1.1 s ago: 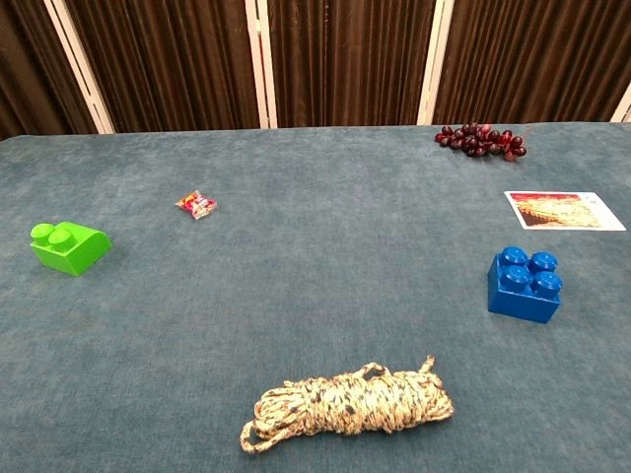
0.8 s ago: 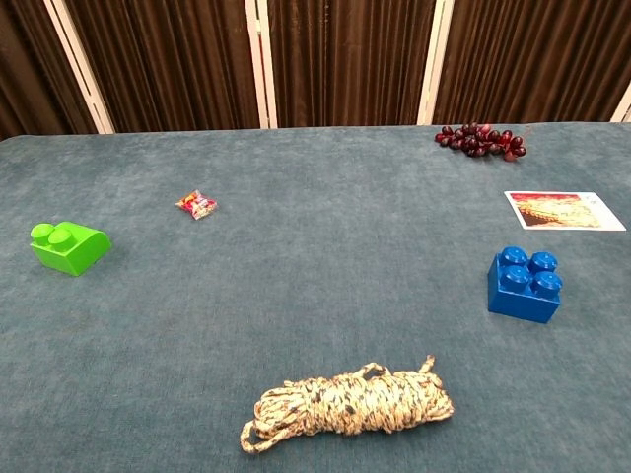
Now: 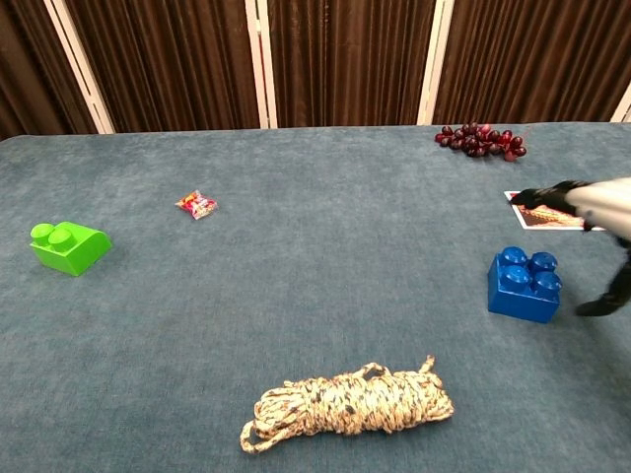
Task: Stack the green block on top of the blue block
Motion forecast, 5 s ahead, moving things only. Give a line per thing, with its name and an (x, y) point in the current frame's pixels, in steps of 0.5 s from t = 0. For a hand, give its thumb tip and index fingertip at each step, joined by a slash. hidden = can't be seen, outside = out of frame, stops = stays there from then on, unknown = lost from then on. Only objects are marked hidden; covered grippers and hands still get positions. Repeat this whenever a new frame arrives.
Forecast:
blue block: (524, 286) (520, 282) (457, 242) (332, 256) (271, 278) (268, 284) stops
green block: (70, 247) (70, 247) (70, 247) (70, 247) (70, 247) (70, 247) (70, 247) (70, 247) (74, 245) (85, 230) (134, 210)
left robot hand: outside outside outside outside outside outside outside (13, 239)/(78, 150) (40, 257)/(105, 196) (71, 247)/(124, 210) (117, 229)/(175, 194)
right robot hand: (578, 311)/(512, 201) (550, 308)/(504, 243) (487, 267)/(447, 205) (365, 270)/(318, 224) (303, 287)/(240, 231) (357, 250)/(274, 159) (449, 193)/(367, 85) outside outside outside outside

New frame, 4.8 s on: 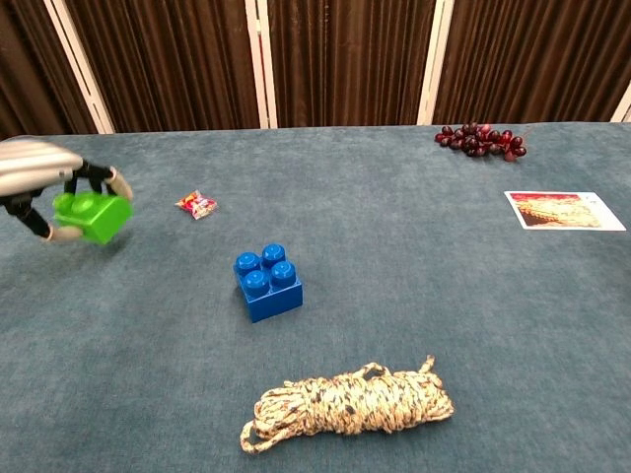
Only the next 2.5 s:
green block: (93, 215) (193, 207) (250, 249) (252, 250) (261, 259) (267, 262)
left robot hand: (80, 233)/(129, 196) (169, 226)/(239, 194) (224, 266)/(297, 244) (228, 266)/(298, 247) (235, 276)/(305, 257) (242, 281)/(311, 263)

